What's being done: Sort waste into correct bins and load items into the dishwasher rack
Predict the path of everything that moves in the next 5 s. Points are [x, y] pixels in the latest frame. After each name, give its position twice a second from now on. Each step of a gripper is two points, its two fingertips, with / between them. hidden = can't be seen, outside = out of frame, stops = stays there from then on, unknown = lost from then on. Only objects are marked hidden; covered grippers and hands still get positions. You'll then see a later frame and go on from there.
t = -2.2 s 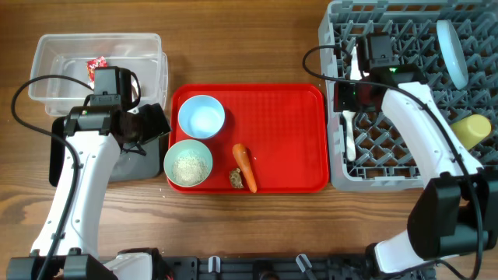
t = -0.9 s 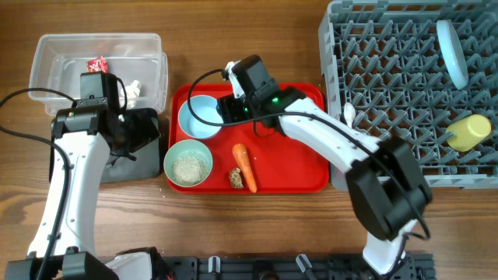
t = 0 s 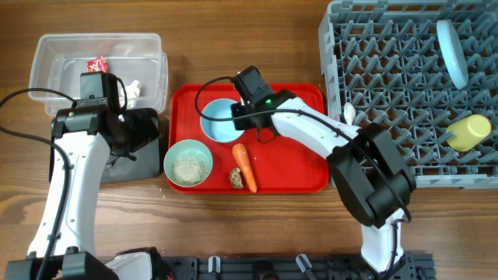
light blue bowl: [223, 121] [259, 91] [343, 58] hidden hidden hidden [459, 74] [431, 72] hidden hidden hidden
light blue plate: [452, 54] [452, 54] [452, 54] [452, 53] [456, 51] [468, 49] [480, 50] stops
robot's left gripper: [119, 153]/[152, 134] [119, 153]/[152, 134] [119, 153]/[152, 134] [119, 152]/[152, 133] [118, 152]/[152, 132] [118, 152]/[152, 132] [118, 152]/[152, 132] [118, 152]/[152, 132] [118, 152]/[153, 132] [135, 148]/[169, 130] [176, 153]/[209, 142]
robot's right gripper: [243, 116]/[246, 115] [275, 95]/[276, 95] [387, 53]/[388, 53] [457, 58]/[457, 58] [464, 65]/[465, 65] [489, 73]/[491, 72] [471, 75]/[473, 75] [430, 82]/[438, 80] [409, 81]/[435, 80] [354, 82]/[382, 82] [328, 90]/[354, 87]

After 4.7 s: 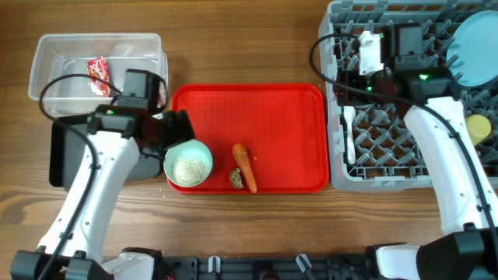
mint green bowl: [188, 163] [188, 163] [188, 163] [186, 161] [160, 151] [137, 140] [119, 129] [117, 133] [119, 131] stops
white rice: [188, 169] [188, 169] [188, 169] [188, 167] [160, 156] [135, 146] [115, 137] [111, 157] [115, 161] stops
robot's left gripper: [156, 145]/[190, 132] [193, 154]/[224, 146] [209, 160]/[218, 158] [210, 158]/[210, 158] [180, 141]/[180, 141] [145, 119]/[145, 119] [126, 115]/[126, 115] [117, 126]/[117, 126] stops

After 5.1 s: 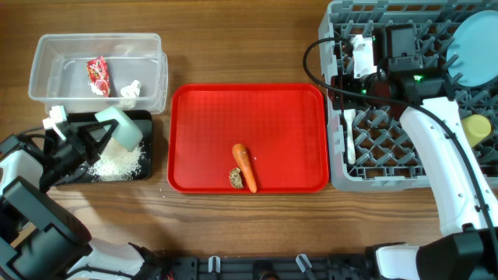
mint green bowl: [119, 129] [118, 129] [129, 127] [145, 123] [190, 112] [223, 108] [228, 117] [244, 118] [245, 114] [250, 112] [286, 81]
robot's left gripper: [117, 122]/[117, 122] [116, 121]/[116, 121] [116, 122]/[116, 122] [126, 122]/[126, 122] [194, 104]/[194, 104] [244, 109]/[244, 109] [244, 114]/[244, 114] [227, 119]/[248, 116] [157, 137]/[184, 120] stops
robot's right gripper: [330, 93]/[357, 90] [330, 93]/[357, 90] [330, 94]/[357, 91] [331, 94]/[358, 91] [331, 94]/[358, 90] [331, 94]/[358, 91] [330, 94]/[358, 91] [323, 89]/[356, 84] [284, 98]/[309, 94] [263, 116]/[268, 116] [302, 77]/[302, 77]

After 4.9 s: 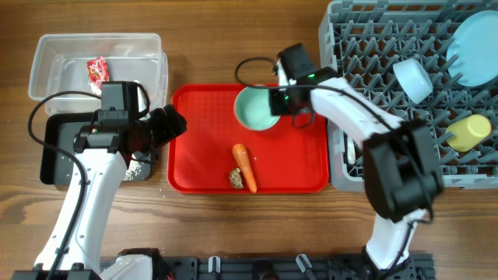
mint green bowl: [258, 107] [358, 13] hidden [473, 25] [468, 30] [464, 30] [441, 33] [434, 40] [428, 43] stops
robot's left gripper: [157, 139]/[184, 121] [157, 139]/[185, 121] [157, 139]/[185, 122] [157, 140]/[185, 123] [157, 141]/[185, 124] [157, 141]/[185, 123] [157, 141]/[185, 123] [157, 141]/[185, 123] [157, 141]/[185, 123] [173, 141]/[200, 128] [228, 159]/[256, 151]
robot's right gripper: [279, 104]/[280, 104] [417, 0]/[418, 0] outside [486, 29]/[486, 29] [484, 31]/[485, 31] [482, 35]/[482, 35] [438, 34]/[451, 33] [411, 49]/[436, 45] [374, 54]/[408, 48] [303, 96]/[331, 92] [304, 97]/[331, 95]

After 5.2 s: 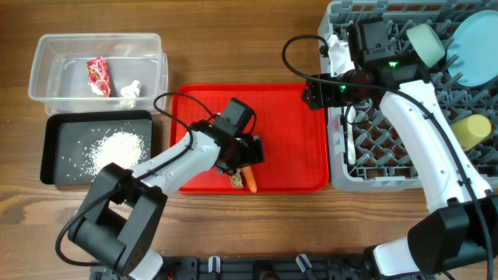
carrot: [244, 166] [243, 166] [221, 151] [160, 143] [116, 151] [103, 159] stops
brown food scrap: [236, 179] [235, 178] [230, 175] [226, 173] stops
robot's left gripper: [236, 164]/[262, 157] [237, 158]/[247, 155] [221, 148]/[230, 144] [138, 130]/[146, 123] [87, 150]/[92, 141] [87, 162]/[93, 152] [82, 165]/[93, 146] [144, 138]/[162, 123] [214, 173]/[236, 168] [221, 179]/[233, 177] [210, 172]/[216, 171]

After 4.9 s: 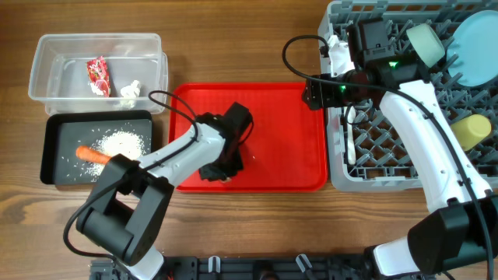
brown food scrap: [223, 173] hidden hidden [80, 163] hidden hidden [81, 175] stops
robot's left gripper: [219, 176]/[227, 175] [157, 139]/[163, 135] [73, 146]/[77, 140] [68, 161]/[73, 150] [71, 151]/[85, 126] [158, 135]/[195, 127] [155, 155]/[194, 149] [141, 159]/[183, 157] [140, 163]/[182, 162] stops
robot's right gripper: [304, 98]/[332, 95] [304, 98]/[332, 95] [304, 98]/[332, 95] [304, 98]/[332, 95] [304, 95]/[334, 92] [304, 91]/[340, 90] [326, 107]/[365, 109] [351, 137]/[395, 135] [350, 140]/[395, 138] [360, 145]/[407, 142] [351, 146]/[396, 138]

